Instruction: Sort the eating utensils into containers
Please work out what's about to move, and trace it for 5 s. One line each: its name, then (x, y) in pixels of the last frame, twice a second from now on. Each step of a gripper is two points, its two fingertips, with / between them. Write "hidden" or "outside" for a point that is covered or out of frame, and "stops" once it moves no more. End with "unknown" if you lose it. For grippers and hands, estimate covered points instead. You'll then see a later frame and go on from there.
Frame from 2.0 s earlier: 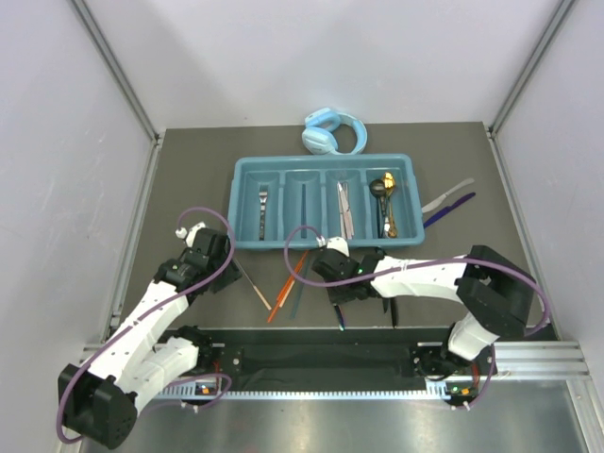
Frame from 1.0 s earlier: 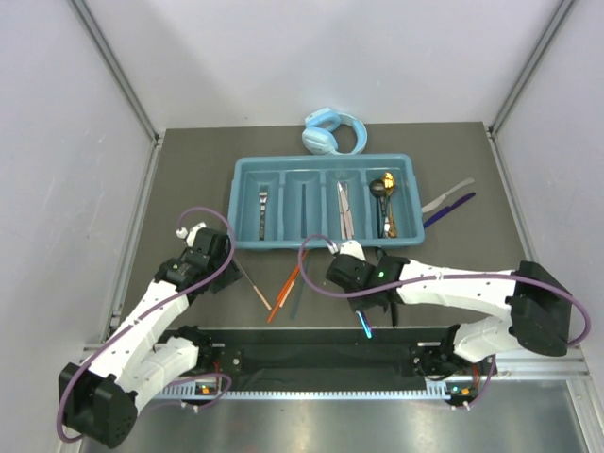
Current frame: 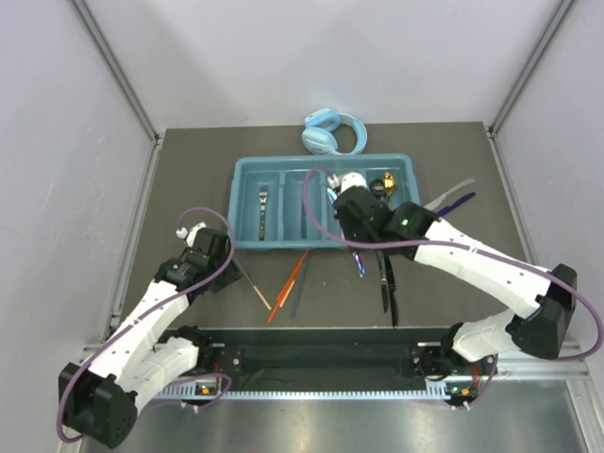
iridescent knife: (346, 232) (351, 200) (351, 186) (346, 197) (349, 203) (349, 206) stops
robot's right gripper: (351, 238)/(352, 237) (359, 188)/(359, 188) (355, 190)/(355, 190) (348, 204)/(348, 204) (349, 208)/(350, 208) (348, 206)/(355, 205) (374, 201)/(384, 200) (377, 281)/(388, 279) (377, 293)/(391, 292) (391, 295)/(404, 296) (397, 292)/(398, 292)

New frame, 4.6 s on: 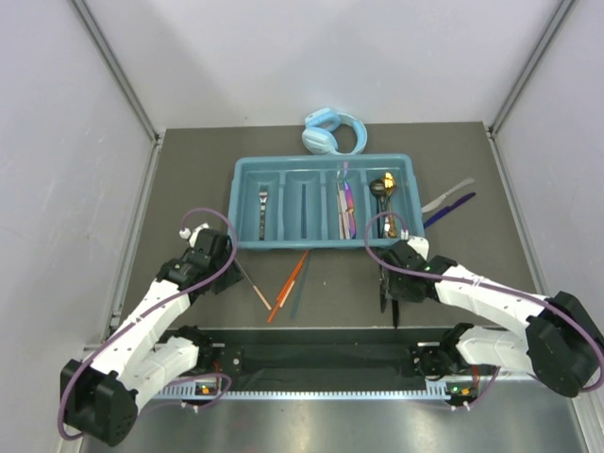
long black knife: (393, 289) (389, 285) (384, 281) (380, 278) (363, 285) (342, 282) (312, 301) (285, 338) stops
chopstick with pale wooden handle: (294, 280) (294, 280) (294, 280) (294, 280) (294, 280) (294, 280) (292, 286) (289, 295) stops
robot's right gripper: (392, 293)/(405, 295) (396, 292)/(397, 292) (388, 285)/(388, 285) (381, 283)/(382, 283) (359, 297)/(360, 297) (333, 268)/(334, 268) (353, 223)/(353, 223) (346, 224)/(346, 224) (348, 223)/(348, 223) (349, 227)/(350, 227) (322, 279)/(331, 271)

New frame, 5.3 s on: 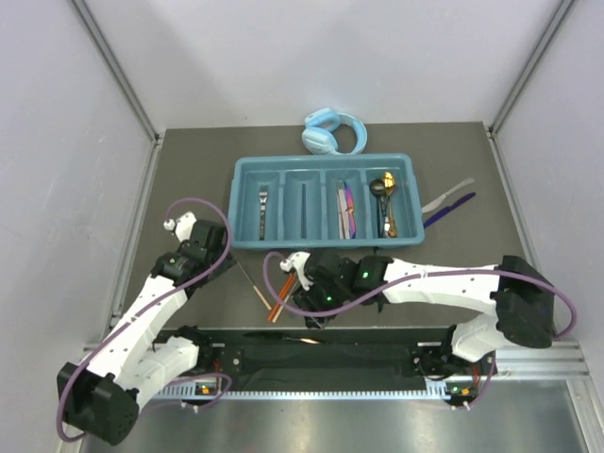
dark steel knife: (379, 279) (379, 279) (379, 279) (379, 279) (379, 279) (379, 279) (379, 279) (375, 279) (366, 288) (358, 293) (351, 272)
robot's left gripper: (215, 269)/(229, 259) (190, 259)/(205, 246) (180, 256)/(195, 242) (182, 256)/(197, 243) (184, 257)/(199, 244) (186, 257)/(201, 245) stops
robot's right gripper: (307, 324)/(316, 312) (291, 347)/(299, 330) (286, 344)/(291, 331) (287, 337)/(291, 328) (340, 248)/(350, 245) (370, 267)/(380, 265) (374, 273)/(384, 272) (374, 270)/(374, 270) (367, 299)/(367, 299) (354, 282)/(354, 282) (346, 265)/(347, 265)

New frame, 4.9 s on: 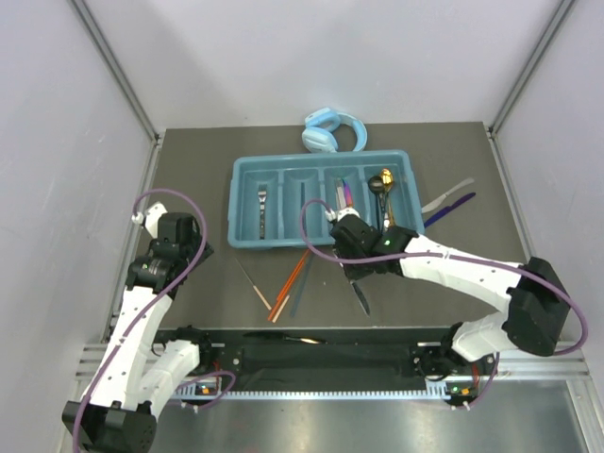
dark steel knife: (351, 281) (351, 244) (350, 189) (347, 193) (345, 200) stops
robot's left gripper: (190, 258)/(204, 247) (190, 258)/(205, 247) (191, 259)/(206, 247) (192, 258)/(207, 247) (193, 259)/(207, 247) (197, 258)/(211, 248) (199, 258)/(214, 247) stops
robot's right gripper: (348, 272)/(349, 271) (350, 233)/(350, 233) (349, 187)/(350, 187) (340, 189)/(340, 189) (342, 204)/(342, 204) (345, 205)/(351, 203) (405, 157)/(419, 159) (439, 196)/(456, 204) (460, 202)/(475, 213) (451, 208)/(465, 219) (457, 205)/(470, 217)

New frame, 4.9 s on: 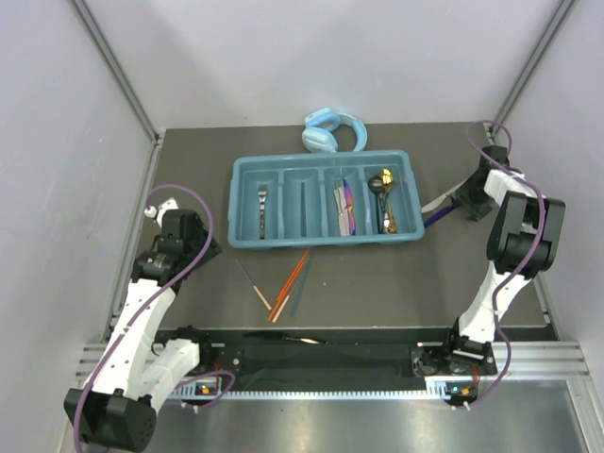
dark blue knife: (448, 210) (448, 208) (448, 207) (449, 213) (438, 216) (438, 216) (438, 216) (439, 217) (443, 225) (444, 244) (444, 244)
silver knife: (447, 194) (447, 194) (447, 194) (447, 193) (448, 190) (448, 190) (448, 190) (448, 190) (449, 193) hidden (459, 210)
robot's right gripper: (456, 206)/(469, 218) (462, 194)/(475, 205) (467, 198)/(481, 209) (468, 205)/(481, 214) (458, 232)/(471, 240) (443, 222)/(457, 227) (437, 217)/(452, 222) (441, 218)/(444, 218) (443, 229)/(444, 229) (441, 247)/(441, 247) (440, 251)/(446, 253)

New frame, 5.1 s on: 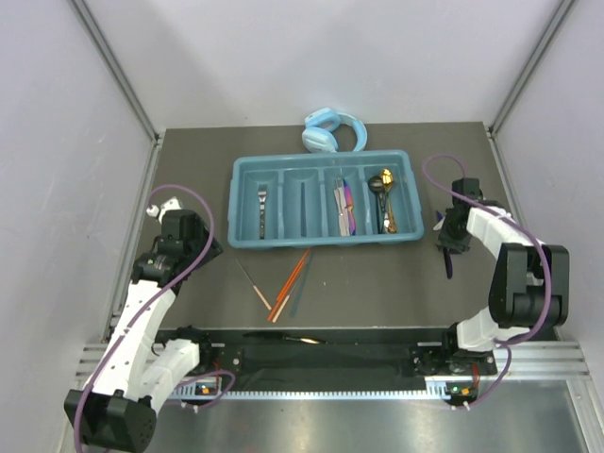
dark blue knife: (444, 244) (444, 244) (444, 244) (445, 243) (443, 243) (438, 249) (437, 253) (437, 237) (423, 212) (392, 207) (360, 201)
robot's right gripper: (442, 249)/(449, 252) (444, 247)/(453, 250) (440, 253)/(451, 256) (439, 251)/(444, 253) (440, 250)/(441, 250) (430, 261)/(430, 261) (434, 262)/(434, 263) (438, 247)/(439, 247) (420, 219)/(421, 219) (381, 189)/(382, 189) (351, 192)/(352, 192)

